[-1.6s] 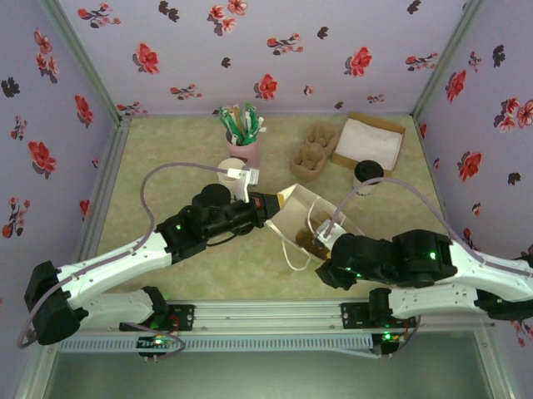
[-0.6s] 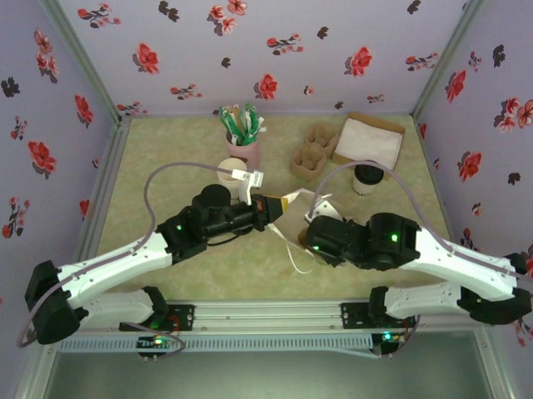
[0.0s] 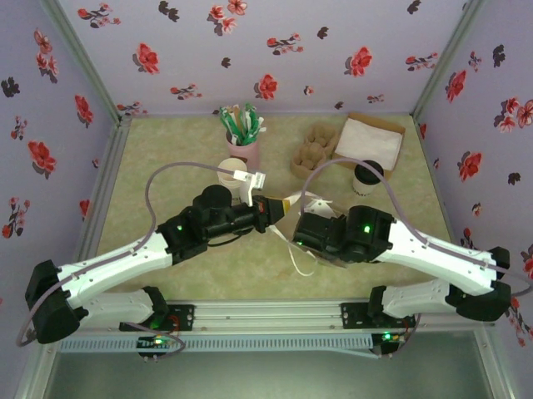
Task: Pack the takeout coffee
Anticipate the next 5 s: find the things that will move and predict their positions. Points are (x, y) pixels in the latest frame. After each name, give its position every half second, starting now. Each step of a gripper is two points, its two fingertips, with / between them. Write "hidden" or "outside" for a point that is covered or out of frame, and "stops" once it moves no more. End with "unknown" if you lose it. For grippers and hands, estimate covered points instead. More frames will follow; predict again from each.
printed paper bag: (312, 229) (312, 230) (312, 231) (310, 224) (310, 219) (310, 215) (310, 210) (310, 204) (305, 203) (299, 208) (293, 204)
brown pulp cup carrier: (319, 237) (319, 237) (319, 237) (318, 227) (321, 209) (324, 206) (325, 199) (325, 190) (318, 191) (306, 194) (294, 189)
robot's left gripper: (289, 204)/(289, 204) (290, 204)/(290, 204) (289, 204)/(289, 204) (283, 201)/(283, 201) (276, 201)/(276, 201) (274, 200)/(275, 200) (274, 202)/(279, 202) (277, 199)/(287, 199) (273, 198)/(290, 200) (245, 199)/(268, 203) (238, 199)/(262, 203)
robot's right gripper: (327, 239)/(340, 229) (332, 240)/(341, 233) (336, 237)/(336, 236) (345, 223)/(345, 223) (358, 215)/(358, 215) (355, 216)/(355, 216) (359, 218)/(359, 218) (358, 207)/(359, 207) (349, 204)/(349, 204) (338, 202)/(338, 202) (325, 194)/(325, 194)

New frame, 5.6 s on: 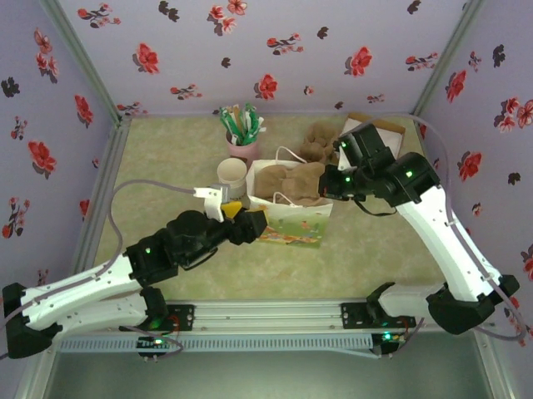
printed paper bag: (290, 202) (288, 201) (288, 201) (293, 200) (297, 205) (298, 207) (299, 206) (301, 204) (301, 204) (300, 206) (293, 215)
brown pulp cup carrier: (291, 183) (288, 183) (286, 183) (291, 188) (296, 210) (298, 210) (299, 210) (301, 209) (301, 209) (299, 210) (294, 221)
robot's left gripper: (242, 204)/(266, 210) (246, 206)/(270, 212) (247, 207)/(271, 213) (248, 208)/(272, 214) (246, 207)/(271, 214) (220, 168)/(250, 170) (228, 197)/(255, 200) (233, 189)/(259, 190) (245, 188)/(268, 188) (255, 183)/(262, 184) (260, 185)/(260, 185)
robot's right gripper: (321, 188)/(322, 188) (317, 188)/(317, 188) (310, 190)/(319, 191) (313, 191)/(329, 193) (324, 192)/(339, 192) (331, 183)/(349, 183) (362, 182)/(381, 185) (363, 185)/(381, 187) (367, 181)/(386, 185) (370, 184)/(392, 189) (364, 181)/(397, 190)

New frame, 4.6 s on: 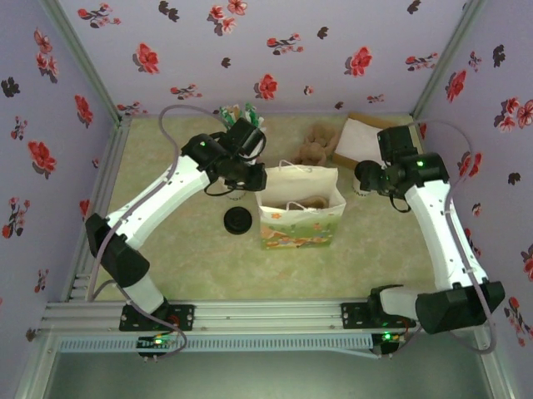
printed paper bag: (300, 206) (291, 217) (290, 225) (292, 229) (295, 234) (293, 228) (293, 227) (290, 227) stops
brown pulp cup carrier: (299, 210) (292, 223) (292, 230) (294, 233) (297, 236) (295, 235) (294, 233) (294, 234) (293, 236) stops
robot's left gripper: (257, 184)/(261, 184) (258, 188)/(258, 188) (254, 202)/(254, 202) (254, 205)/(254, 205) (263, 203)/(263, 203) (259, 202)/(259, 202) (257, 200)/(257, 200) (254, 201)/(254, 201) stops
robot's right gripper: (370, 183)/(394, 189) (364, 180)/(398, 189) (370, 180)/(404, 190) (367, 185)/(400, 195) (360, 170)/(391, 180) (359, 171)/(389, 179) (357, 169)/(386, 178) (355, 171)/(384, 179) (354, 174)/(382, 183) (353, 178)/(379, 186) (354, 178)/(378, 186)

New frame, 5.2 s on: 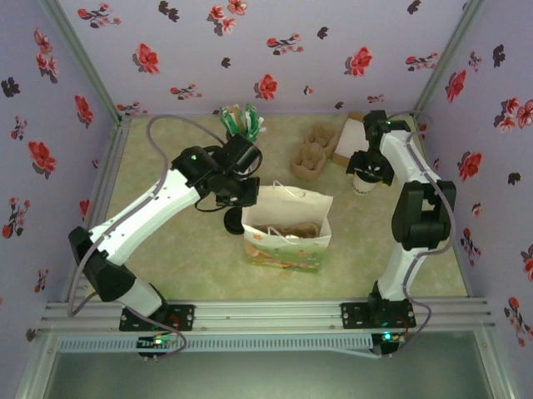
printed paper bag: (286, 227) (292, 225) (296, 218) (300, 210) (303, 206) (303, 207) (302, 208) (304, 207) (306, 208) (308, 211) (307, 214)
brown pulp cup carrier: (287, 238) (293, 235) (296, 226) (299, 217) (301, 213) (301, 213) (301, 215) (302, 215) hidden (306, 222) (307, 224)
white coffee cup with black lid: (366, 178) (365, 165) (349, 174) (332, 184) (321, 193) (314, 201) (314, 202) (322, 198) (322, 201) (325, 207) (324, 212)
robot's left gripper: (250, 199)/(250, 199) (254, 193)/(254, 193) (260, 175)/(260, 175) (265, 175)/(265, 175) (266, 176)/(266, 176) (267, 177)/(267, 177) (268, 178)/(268, 178) (271, 179)/(271, 179) (274, 180)/(274, 180) stops
robot's right gripper: (355, 176)/(379, 183) (356, 163)/(384, 169) (352, 167)/(383, 170) (320, 186)/(349, 181) (316, 192)/(346, 184) (303, 203)/(330, 191) (303, 204)/(330, 192) (315, 200)/(342, 190) (313, 204)/(340, 193) (320, 206)/(347, 195) (321, 216)/(346, 204)

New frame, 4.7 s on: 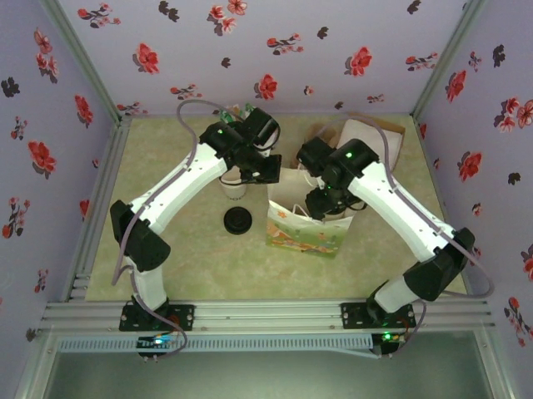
printed paper bag: (308, 213) (307, 214) (305, 216) (304, 219) (303, 221) (307, 214) (310, 212) (309, 214) (309, 220) (308, 222) (304, 227)
brown pulp cup carrier: (306, 222) (308, 225) (310, 226) (309, 229) (308, 230) (311, 224) (313, 221) (311, 223) (311, 228) (310, 230) (308, 237)
white coffee cup with black lid: (327, 211) (321, 212) (315, 213) (311, 217) (310, 221) hidden hidden hidden (310, 208) (311, 210) (304, 220)
robot's right gripper: (321, 213)/(347, 201) (320, 212)/(345, 200) (308, 218)/(332, 205) (302, 217)/(325, 202) (305, 218)/(328, 201) (313, 201)/(340, 190) (319, 199)/(346, 190) (317, 190)/(345, 184) (308, 204)/(334, 194) (307, 209)/(332, 195) (298, 219)/(321, 202)

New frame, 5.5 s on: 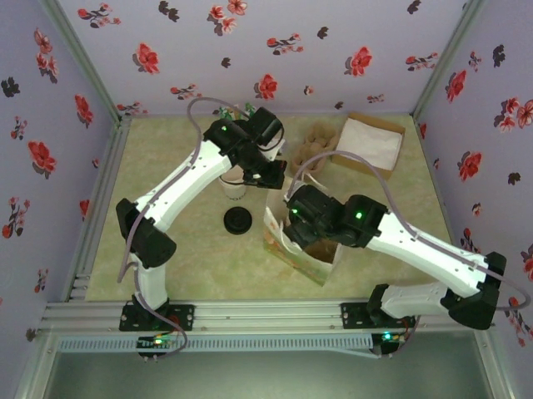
robot's left gripper: (278, 187)/(278, 187) (278, 187)/(278, 187) (278, 187)/(278, 187) (278, 185)/(278, 185) (275, 184)/(275, 184) (271, 184)/(271, 184) (269, 181)/(269, 181) (271, 181)/(271, 181) (273, 181)/(273, 181) stops
robot's right gripper: (295, 230)/(317, 212) (307, 243)/(328, 225) (309, 247)/(329, 229) (310, 245)/(331, 229) (309, 250)/(330, 234) (310, 248)/(331, 234) (308, 247)/(330, 235) (306, 248)/(330, 236) (304, 250)/(329, 238) (305, 252)/(330, 241) (305, 254)/(330, 243)

